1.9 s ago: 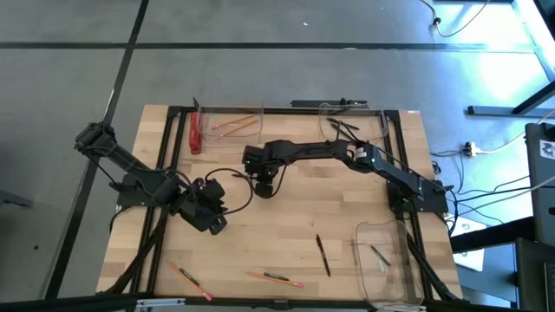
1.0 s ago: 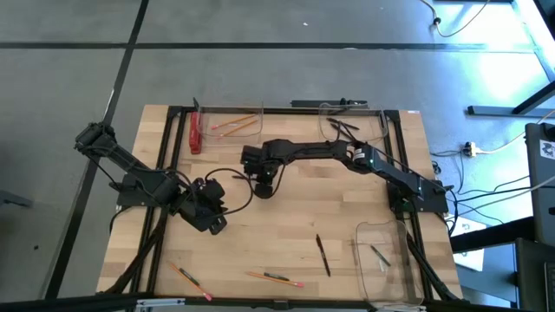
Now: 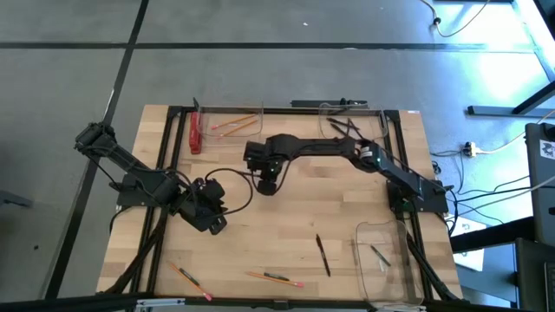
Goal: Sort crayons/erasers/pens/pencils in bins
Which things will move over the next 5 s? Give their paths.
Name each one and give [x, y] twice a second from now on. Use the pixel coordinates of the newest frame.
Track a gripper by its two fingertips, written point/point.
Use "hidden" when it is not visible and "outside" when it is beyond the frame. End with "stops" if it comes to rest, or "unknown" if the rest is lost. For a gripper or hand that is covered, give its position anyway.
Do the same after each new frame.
black pen: [255, 175] [264, 161] [276, 147] hidden [346, 127] [345, 129] [344, 131] stops
robot's left gripper: [224, 204]/[227, 209] [224, 204]/[227, 209] [225, 202]/[228, 208] [238, 191]/[241, 197] [251, 186]/[254, 192] [252, 184]/[254, 190] [255, 180]/[258, 186] [255, 180]/[258, 186] [255, 180]/[258, 186] [255, 183]/[257, 189] [230, 207]/[232, 212]
robot's right gripper: [267, 178]/[267, 176] [278, 164]/[279, 161] [298, 144]/[299, 141] [326, 126]/[328, 123] [355, 124]/[356, 122] [353, 132]/[354, 129] [352, 138]/[354, 135] [351, 136]/[352, 134] [350, 136]/[352, 133] [350, 136]/[355, 131] [330, 153]/[333, 146]

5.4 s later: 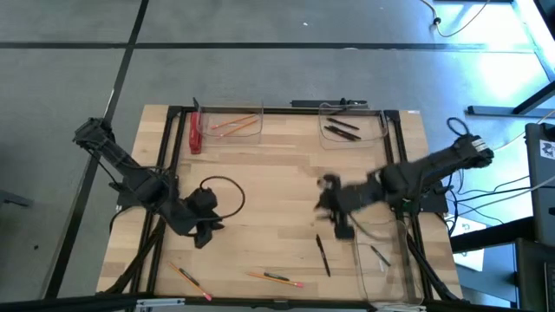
orange pencil with pink eraser: [275, 279] [275, 279] [275, 279] [275, 279] [275, 279] [275, 277] [274, 274] [271, 270] [267, 266] [261, 257] [247, 224]
dark green crayon: [276, 276] [276, 276] [276, 276] [276, 276] [276, 276] [276, 273] [276, 269] [277, 266] stops
robot's left gripper: [222, 221]/[224, 227] [212, 235]/[211, 242] stops
robot's right gripper: [316, 219]/[315, 210] [302, 279]/[300, 270] [300, 293]/[299, 284] [300, 286]/[299, 278] [297, 292]/[296, 283] [300, 288]/[299, 279] [300, 277]/[300, 269] [298, 267]/[298, 263] [297, 267]/[297, 265] [285, 262]/[285, 260] [272, 229]/[272, 227]

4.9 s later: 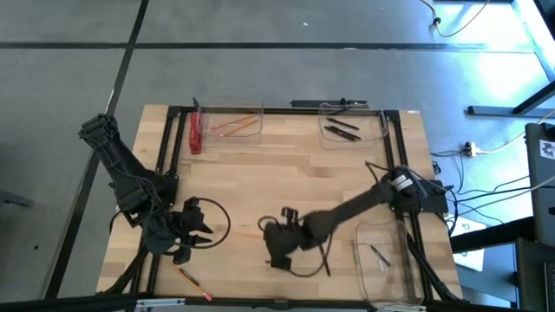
orange pencil with pink eraser: [250, 236] [238, 179] [239, 124] [237, 122] [235, 121] [232, 120] [232, 137] stops
robot's left gripper: [212, 234]/[211, 241] [213, 232]/[212, 239] [214, 194]/[217, 200] [217, 171]/[221, 176] [217, 169]/[222, 174] [218, 169]/[222, 174] [217, 172]/[222, 177] [216, 190]/[219, 195] [210, 209]/[212, 215] [212, 221]/[212, 228] [214, 233]/[213, 241]
robot's right gripper: [273, 239]/[273, 238] [262, 181]/[262, 180] [258, 123]/[259, 122] [253, 117]/[253, 116] [251, 120]/[251, 118] [251, 120]/[251, 117] [254, 112]/[255, 105] [266, 138]/[267, 130] [287, 193]/[289, 184] [301, 228]/[307, 221] [318, 251]/[325, 246]

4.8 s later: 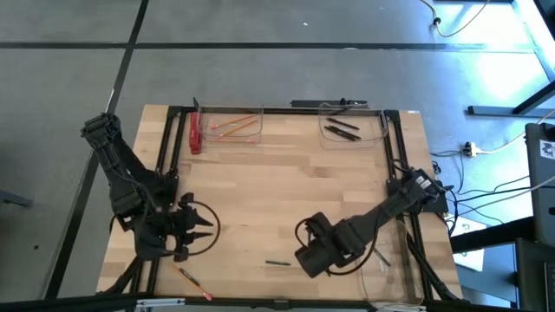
robot's right gripper: [317, 246]/[324, 241] [296, 267]/[298, 259] [284, 263]/[284, 255] [281, 265]/[281, 257] [281, 265]/[280, 257] [286, 260]/[285, 252] [287, 260]/[287, 255] [285, 259]/[285, 258] [281, 258]/[281, 258] [285, 252]/[285, 252] [282, 247]/[283, 247]

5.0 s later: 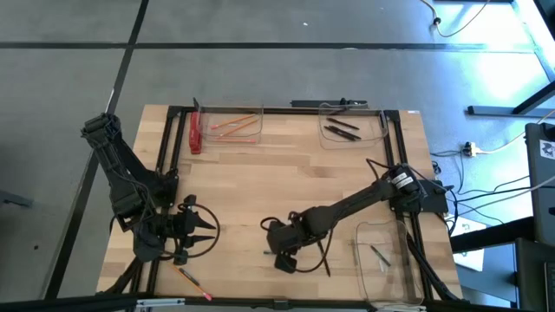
robot's right gripper: [282, 247]/[283, 247] [282, 253]/[283, 249] [282, 261]/[284, 255] [280, 255]/[280, 248] stops

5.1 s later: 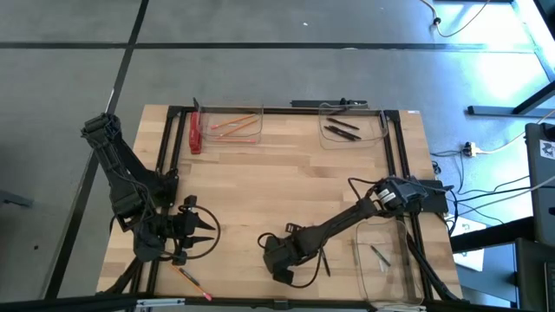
robot's left gripper: [215, 231]/[214, 238] [215, 230]/[213, 238] [215, 230]/[213, 238] [214, 230]/[213, 238] [216, 232]/[215, 239] [221, 234]/[219, 242] [233, 237]/[230, 245] [240, 233]/[237, 241] stops
robot's right gripper: [281, 255]/[282, 254] [280, 253]/[280, 252] [281, 252]/[281, 251] [285, 248]/[285, 247] [297, 241]/[298, 239] [330, 237]/[330, 236] [357, 248]/[358, 247] [378, 262]/[379, 261] [382, 257]/[383, 256] [377, 260]/[378, 259] [375, 262]/[381, 258]

